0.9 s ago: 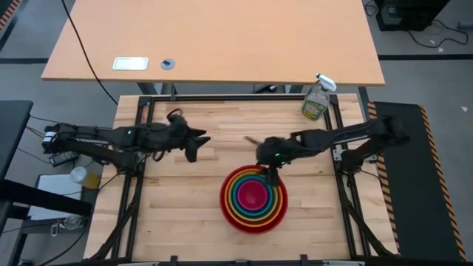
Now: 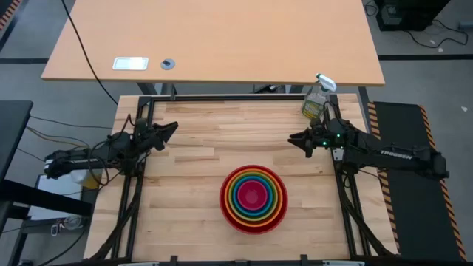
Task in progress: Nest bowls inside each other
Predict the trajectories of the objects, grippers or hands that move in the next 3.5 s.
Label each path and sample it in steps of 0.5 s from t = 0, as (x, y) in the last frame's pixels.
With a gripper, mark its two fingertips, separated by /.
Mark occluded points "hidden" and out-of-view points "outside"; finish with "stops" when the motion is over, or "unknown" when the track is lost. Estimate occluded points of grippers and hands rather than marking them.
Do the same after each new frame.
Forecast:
robot's left gripper: (178, 123)/(178, 125) (179, 128)/(179, 129) (180, 131)/(180, 133) (182, 135)/(185, 141) stops

